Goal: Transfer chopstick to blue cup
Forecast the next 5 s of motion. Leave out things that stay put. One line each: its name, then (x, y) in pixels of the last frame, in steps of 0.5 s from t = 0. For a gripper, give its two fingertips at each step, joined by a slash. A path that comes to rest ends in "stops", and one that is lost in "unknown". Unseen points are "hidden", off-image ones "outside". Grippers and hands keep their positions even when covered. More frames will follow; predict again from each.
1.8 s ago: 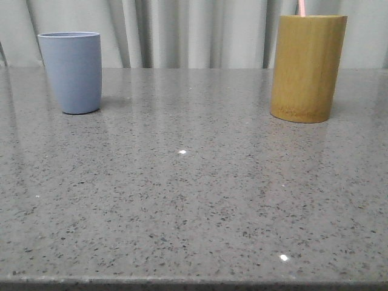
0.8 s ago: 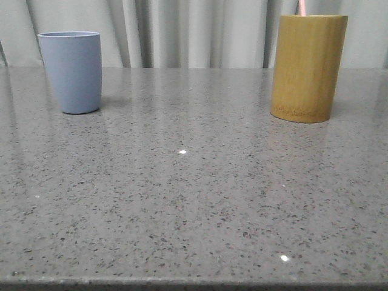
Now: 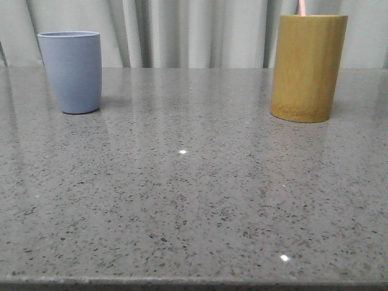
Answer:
blue cup: (73, 72) (73, 72) (73, 72) (73, 72) (73, 72) (73, 72) (78, 65) (117, 63) (187, 71) (195, 73) (199, 74)
black gripper: outside outside outside outside (24, 18)/(53, 10) (31, 45)/(60, 38) (40, 43)/(57, 39) (82, 44)/(89, 40) (154, 54)/(165, 50) (152, 51)/(177, 45) outside

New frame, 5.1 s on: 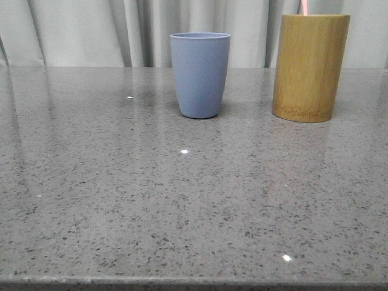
pink chopstick: (304, 29) (304, 29) (304, 29) (304, 29) (309, 25) (315, 17) (322, 10) (287, 11) (241, 14) (195, 17) (186, 27)

